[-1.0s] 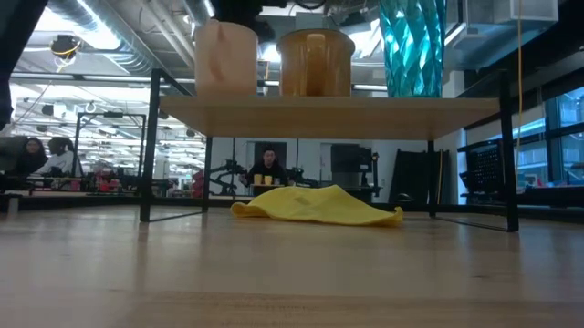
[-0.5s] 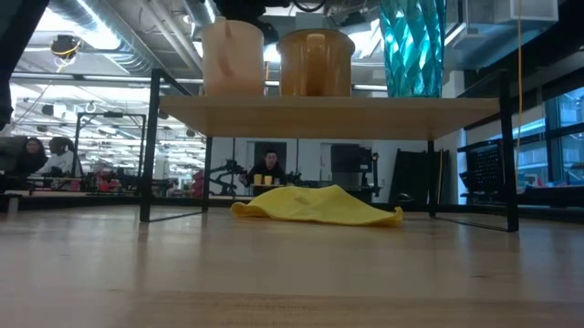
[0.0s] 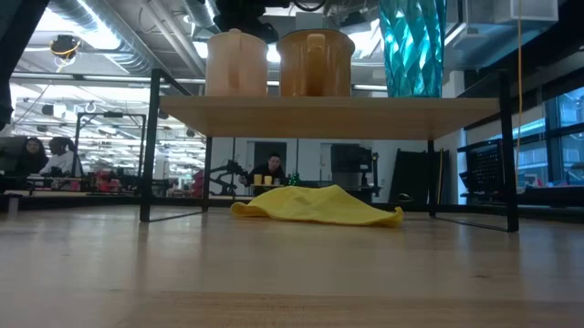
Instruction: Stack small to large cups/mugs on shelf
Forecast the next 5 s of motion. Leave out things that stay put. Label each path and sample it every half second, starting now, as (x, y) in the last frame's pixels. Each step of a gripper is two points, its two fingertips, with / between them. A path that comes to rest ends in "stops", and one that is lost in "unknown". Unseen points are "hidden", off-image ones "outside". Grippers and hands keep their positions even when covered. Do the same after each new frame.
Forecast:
robot's left gripper: (250, 65)/(245, 62) (264, 33)/(261, 31) outside outside outside outside (136, 55)/(133, 49) (130, 95)/(129, 90) (128, 102)/(126, 98) (123, 106)/(120, 102) (123, 106)/(120, 101)
robot's right gripper: outside outside outside outside outside outside outside outside outside outside/(543, 26) (578, 9)/(532, 33)

